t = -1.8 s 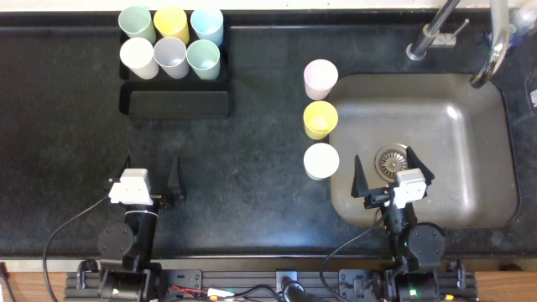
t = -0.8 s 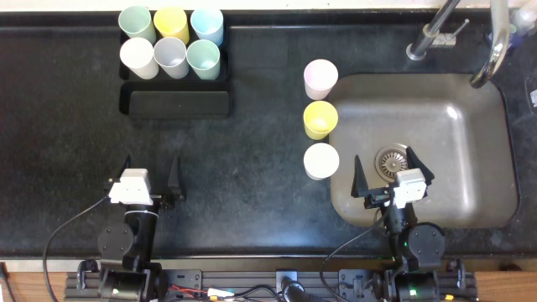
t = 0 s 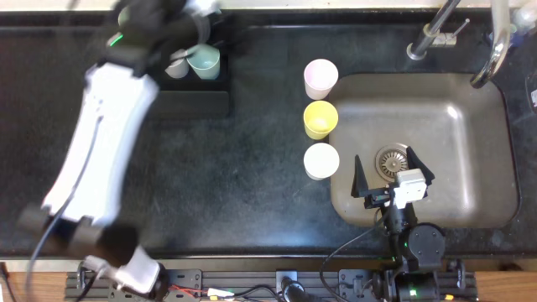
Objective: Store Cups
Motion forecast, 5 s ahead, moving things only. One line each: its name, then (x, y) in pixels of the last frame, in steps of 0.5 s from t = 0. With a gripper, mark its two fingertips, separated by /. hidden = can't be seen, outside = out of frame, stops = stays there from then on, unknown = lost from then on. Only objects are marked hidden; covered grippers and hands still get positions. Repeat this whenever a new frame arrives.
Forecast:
pink cup: (321, 79) (321, 79) (321, 79) (317, 76) (283, 68) (137, 47) (128, 88) (130, 90) stops
left gripper: (195, 25)/(241, 37) (272, 69)/(312, 72) (279, 82)/(315, 80) (286, 80)/(308, 78) (265, 72)/(271, 71) (116, 57)/(122, 53) (112, 99)/(119, 95) (114, 101)/(121, 96) (116, 102)/(122, 98) (117, 103)/(123, 99) (114, 108)/(127, 98)

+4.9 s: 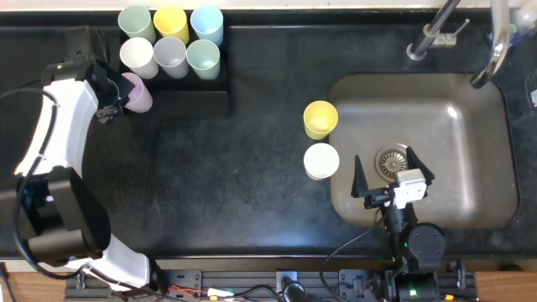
yellow cup: (321, 120) (321, 120) (321, 120) (321, 120) (321, 120) (304, 113) (206, 81) (163, 80) (167, 86) (168, 91) (169, 91)
left gripper: (117, 103)/(123, 99) (115, 121)/(152, 92) (184, 114)/(227, 95) (278, 139)/(317, 128) (284, 139)/(317, 129) (283, 124)/(295, 120) (188, 92)/(195, 88) (151, 92)/(158, 88) (153, 99)/(163, 92) (144, 114)/(172, 90) (128, 149)/(164, 123)

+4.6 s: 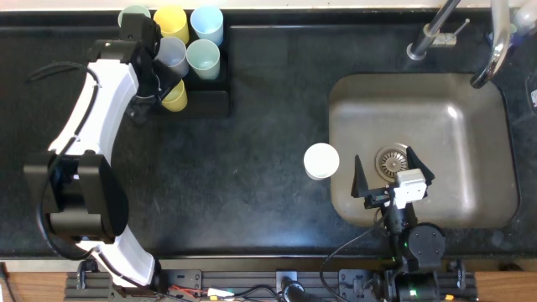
left gripper: (142, 117)/(174, 90) (124, 156)/(161, 131) (123, 168)/(167, 154) (127, 162)/(175, 159) stops
right gripper: (357, 154)/(409, 147) (357, 154)/(409, 147) (357, 154)/(409, 147) (357, 154)/(409, 147) (357, 154)/(409, 147) (357, 155)/(409, 147) (357, 155)/(409, 148) (356, 157)/(400, 139) (332, 171)/(374, 154) (325, 167)/(364, 149) (329, 159)/(350, 148)

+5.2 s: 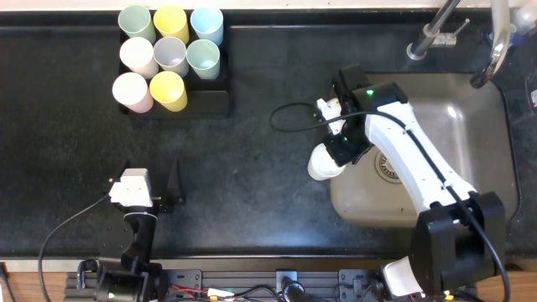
white cup: (326, 161) (288, 108) (257, 102) (226, 96) (214, 94) (215, 97) (210, 93) stops
right gripper: (333, 157)/(339, 153) (298, 105)/(305, 101) (266, 99)/(272, 94) (234, 92)/(240, 88) (221, 91)/(227, 87) (220, 97)/(231, 89) (215, 98)/(248, 76) (242, 70)/(283, 51) (300, 72)/(347, 61) (371, 115)/(423, 116) (380, 145)/(435, 149)

